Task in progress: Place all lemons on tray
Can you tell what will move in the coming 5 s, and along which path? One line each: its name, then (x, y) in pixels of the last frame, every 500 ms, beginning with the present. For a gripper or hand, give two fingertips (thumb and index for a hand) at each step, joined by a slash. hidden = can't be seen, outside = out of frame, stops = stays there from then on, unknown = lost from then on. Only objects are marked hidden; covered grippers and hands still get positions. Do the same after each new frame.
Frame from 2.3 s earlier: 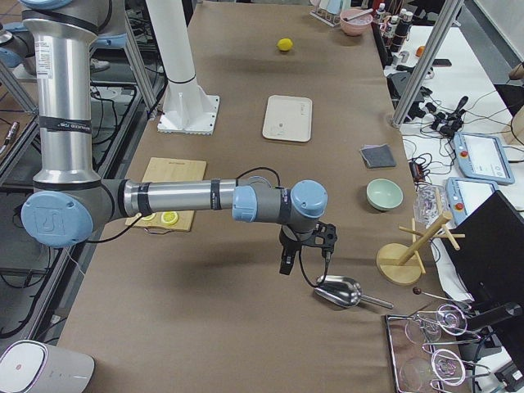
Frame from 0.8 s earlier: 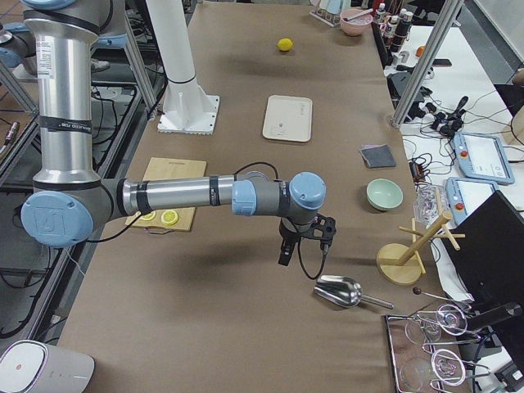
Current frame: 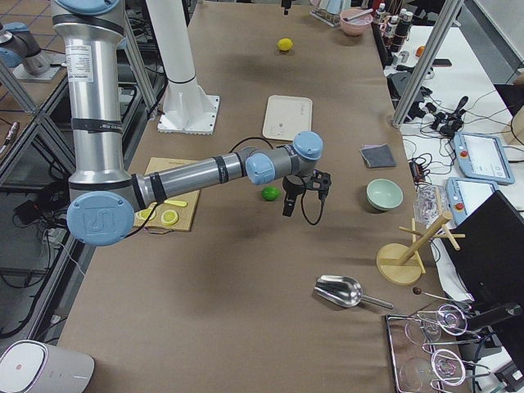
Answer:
yellow lemon: (285, 45) (285, 45) (285, 45) (285, 45) (285, 45) (285, 45) (285, 44) (288, 37) (291, 30) (305, 30) (298, 47)
green lime: (270, 193) (270, 193) (270, 193) (270, 193) (270, 193) (270, 193) (271, 192) (274, 176) (278, 161) (278, 147) (283, 139)
left gripper: (287, 216)/(289, 209) (279, 210)/(282, 202) (272, 204)/(275, 196) (268, 201)/(271, 192) (268, 201)/(271, 192) (269, 200)/(271, 192) (270, 198)/(271, 190) (272, 183)/(275, 175) (275, 168)/(279, 160) (274, 153)/(278, 145) (279, 145)/(283, 137)
right gripper: (286, 15)/(286, 11) (285, 23)/(285, 19) (284, 32)/(284, 27) (285, 43)/(285, 38) (286, 46)/(286, 40) (287, 48)/(287, 42) (288, 48)/(287, 41) (291, 40)/(290, 34) (295, 33)/(294, 27) (309, 33)/(309, 28) (302, 50)/(302, 44)
hand on the left: outside outside outside outside outside outside outside outside outside (59, 75)/(61, 83) (44, 118)/(44, 126)
hand on the right: outside outside outside outside outside outside outside outside outside (105, 133)/(111, 138) (78, 202)/(93, 214)

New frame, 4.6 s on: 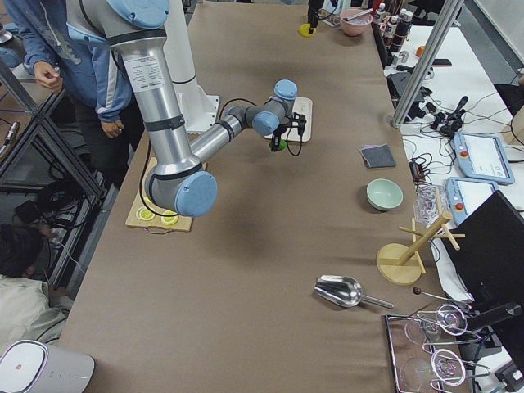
yellow lemon: (307, 30) (297, 49) (287, 68) (280, 80) hidden hidden hidden (271, 100) stops
green lime: (278, 145) (283, 138) (289, 131) (292, 128) (290, 130) (287, 130) (284, 129) stops
white lidded bin: (45, 370) (45, 370) (45, 370) (44, 348) (39, 278) hidden hidden hidden hidden hidden hidden
left gripper: (274, 151)/(278, 143) (280, 144)/(284, 137) (286, 137)/(289, 130) (289, 133)/(292, 125) (286, 133)/(290, 126) (294, 138)/(297, 131) (305, 144)/(307, 137) (315, 151)/(318, 144) (313, 178)/(315, 171) (310, 206)/(312, 199) (307, 233)/(309, 225)
right gripper: (310, 34)/(310, 28) (301, 52)/(301, 46) (291, 70)/(291, 64) (283, 85)/(283, 79) (279, 93)/(279, 87) (278, 97)/(277, 91) (278, 99)/(277, 93) (279, 100)/(277, 94) (285, 80)/(284, 74) (291, 60)/(291, 54) (297, 40)/(298, 35)
hand on the left: (59, 75)/(61, 83) (42, 124)/(42, 131) (25, 172)/(22, 180) (14, 203)/(8, 210) (13, 195)/(8, 202) outside outside outside outside outside outside
hand on the right: (105, 133)/(111, 138) (75, 211)/(91, 224) (45, 289)/(70, 311) (24, 319)/(54, 346) (22, 248)/(48, 271) outside outside outside outside outside outside

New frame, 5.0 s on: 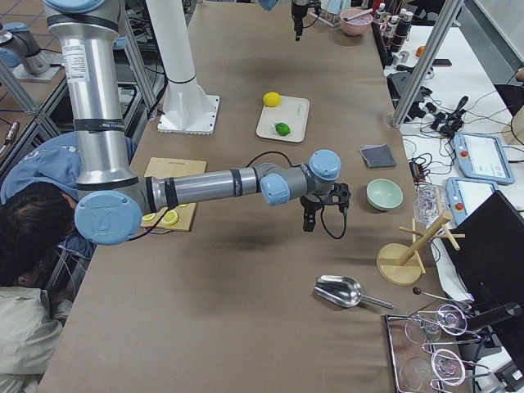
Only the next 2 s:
left gripper: (308, 232)/(309, 223) (296, 246)/(298, 238) (285, 261)/(287, 252) (277, 270)/(280, 261) (276, 269)/(279, 260)
right gripper: (297, 41)/(298, 36) (295, 32)/(296, 27) (294, 23)/(294, 18) (292, 14)/(293, 10) (291, 7)/(292, 4)

